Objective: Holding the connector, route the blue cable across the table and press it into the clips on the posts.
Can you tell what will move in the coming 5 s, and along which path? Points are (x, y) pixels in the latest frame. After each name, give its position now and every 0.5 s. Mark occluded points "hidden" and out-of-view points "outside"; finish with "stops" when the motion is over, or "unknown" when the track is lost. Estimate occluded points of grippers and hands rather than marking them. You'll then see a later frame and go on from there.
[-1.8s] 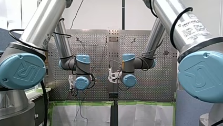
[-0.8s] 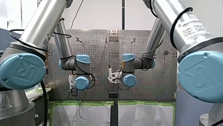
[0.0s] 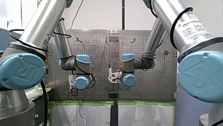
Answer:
blue cable with connector: (82, 100) (82, 100) (82, 100) (82, 100) (82, 100) (82, 100) (82, 100) (81, 98) (80, 96) (80, 93) (78, 90)
robot's left gripper: (91, 76) (91, 76) (91, 76) (91, 76) (91, 76) (91, 76) (91, 76) (90, 72) (90, 70) (89, 64) (86, 60)
robot's right gripper: (119, 75) (119, 75) (119, 75) (119, 75) (119, 75) (119, 75) (119, 75) (118, 82) (118, 84) (112, 71) (108, 56)

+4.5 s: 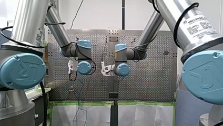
blue cable with connector: (80, 93) (78, 90) (76, 87) (73, 84) (71, 82) (70, 80) (69, 79) (68, 79) stops
robot's left gripper: (89, 64) (86, 60) (83, 52) (78, 46) (75, 44) (74, 41) (71, 37) stops
robot's right gripper: (112, 71) (108, 56) (105, 46) (103, 47) (100, 47) (98, 43) (97, 42) (96, 37) (96, 39) (94, 38) (93, 37)

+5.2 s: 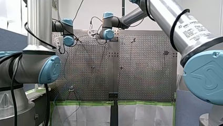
robot's left gripper: (72, 38) (72, 41) (71, 41) (70, 43) (68, 42) (71, 42) (74, 38) (78, 38) (82, 36) (85, 38) (85, 39)
robot's right gripper: (94, 36) (95, 37) (97, 36) (98, 37) (99, 38) stops

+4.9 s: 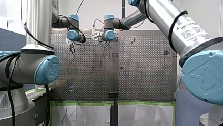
blue cable with connector: (69, 78) (69, 78) (68, 79) (67, 81) (65, 82) (65, 83) (66, 82) (66, 81) (66, 80) stops
robot's left gripper: (84, 39) (83, 39) (83, 44) (82, 51) (82, 59) (83, 63) (83, 69) (85, 68) (85, 69) (85, 69) (85, 64)
robot's right gripper: (98, 39) (98, 39) (98, 41) (98, 50) (99, 55) (100, 64) (100, 68) (104, 68) (105, 68) (108, 67) (110, 66)

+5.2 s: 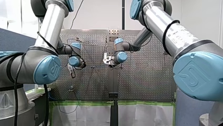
blue cable with connector: (67, 78) (67, 78) (67, 78) (67, 77) (68, 76) (68, 76) (68, 76) (68, 76) (68, 76) (68, 74) (69, 71)
robot's left gripper: (85, 64) (83, 67) (85, 68) (87, 65) (95, 63) (98, 63) (100, 65) (100, 67) (99, 67) (99, 66) (100, 60)
robot's right gripper: (110, 65) (110, 66) (110, 66) (111, 67) (113, 67) (114, 67) (114, 67) (114, 67) (114, 67) (114, 67) (115, 58)

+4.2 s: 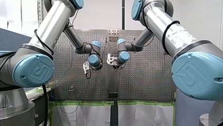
blue cable with connector: (68, 76) (68, 73) (69, 70) (69, 67) (69, 63) stops
robot's left gripper: (100, 66) (99, 64) (99, 57) (99, 48) (99, 38) (101, 42) (100, 41) (100, 43) (100, 44) (101, 42) (104, 41)
robot's right gripper: (114, 67) (114, 64) (115, 55) (117, 46) (117, 35) (117, 38) (118, 38) (122, 41) (123, 41) (125, 41) (126, 41)

